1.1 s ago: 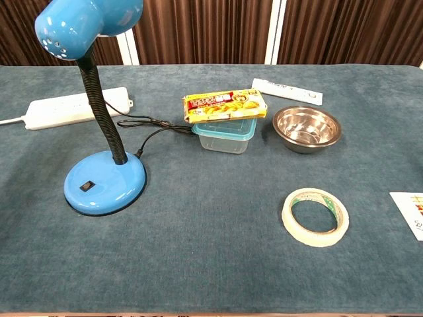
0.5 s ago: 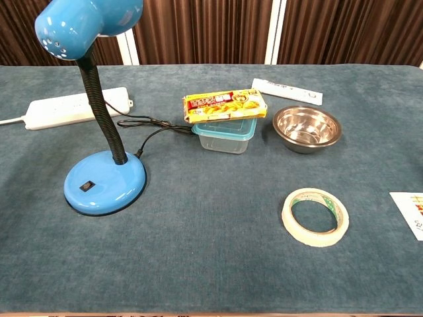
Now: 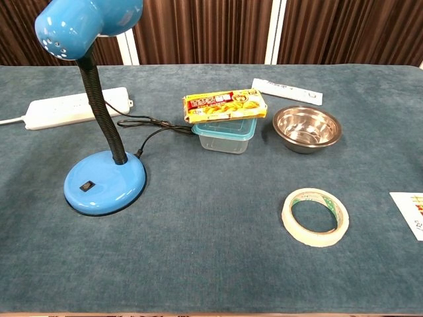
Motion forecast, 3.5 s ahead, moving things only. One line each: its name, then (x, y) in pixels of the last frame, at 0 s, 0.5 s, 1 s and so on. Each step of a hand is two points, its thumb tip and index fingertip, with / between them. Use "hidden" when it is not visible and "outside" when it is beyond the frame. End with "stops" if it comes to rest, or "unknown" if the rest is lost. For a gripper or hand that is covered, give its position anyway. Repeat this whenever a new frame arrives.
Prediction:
left robot hand: outside outside (23, 188)/(69, 170) (39, 197)/(83, 177) (48, 204)/(91, 181) (50, 207)/(94, 185) (51, 209)/(95, 185) (38, 183)/(73, 139)

